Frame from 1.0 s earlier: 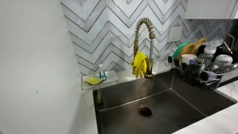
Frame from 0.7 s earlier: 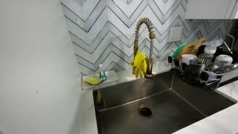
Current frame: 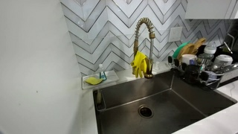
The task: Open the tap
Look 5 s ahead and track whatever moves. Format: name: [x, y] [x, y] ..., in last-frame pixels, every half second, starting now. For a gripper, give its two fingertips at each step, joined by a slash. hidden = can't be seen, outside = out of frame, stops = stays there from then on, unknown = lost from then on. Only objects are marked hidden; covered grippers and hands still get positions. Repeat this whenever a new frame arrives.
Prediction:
gripper: outside outside outside outside outside outside [237, 51]/[218, 51] [196, 48]/[184, 47] [186, 49]/[176, 48] [173, 50]/[165, 48] [163, 53]/[156, 52]

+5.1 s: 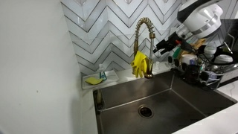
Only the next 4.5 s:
gripper: [161, 54]/[154, 53] [159, 58]/[152, 58] [155, 57]/[148, 57] [154, 58]/[146, 59] [155, 57]/[147, 59] [156, 57]/[148, 59] [157, 53]/[149, 55] [157, 44]/[149, 43] [167, 44]/[160, 43] [185, 47]/[178, 47]

